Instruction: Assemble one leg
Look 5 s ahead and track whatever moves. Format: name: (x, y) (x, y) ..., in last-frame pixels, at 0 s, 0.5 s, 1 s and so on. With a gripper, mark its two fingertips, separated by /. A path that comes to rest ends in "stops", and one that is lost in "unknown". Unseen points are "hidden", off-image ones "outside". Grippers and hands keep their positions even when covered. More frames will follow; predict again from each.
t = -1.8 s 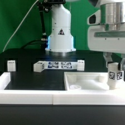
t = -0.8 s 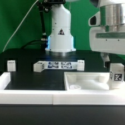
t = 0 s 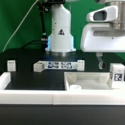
white table leg with tags: (117, 77) (117, 77) (114, 77) (114, 77) (115, 77) stops
gripper: (106, 68)/outside (103, 70)/outside (110, 70)/(120, 70) (108, 70)/(118, 71) (112, 69)/(119, 71) (114, 69)/(116, 71) (112, 68)/(120, 71) (107, 68)/outside (105, 69)/outside (111, 70)/(123, 70) (111, 70)/(122, 70)

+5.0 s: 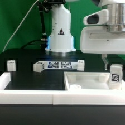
gripper: (111, 70)/(122, 70) (114, 69)/(120, 71) (115, 69)/(116, 70) (114, 68)/(118, 71) (109, 69)/outside (105, 69)/outside (104, 68)/outside (110, 69)/(121, 70) (111, 68)/(121, 70) (114, 69)/(118, 70) (113, 68)/(112, 70)

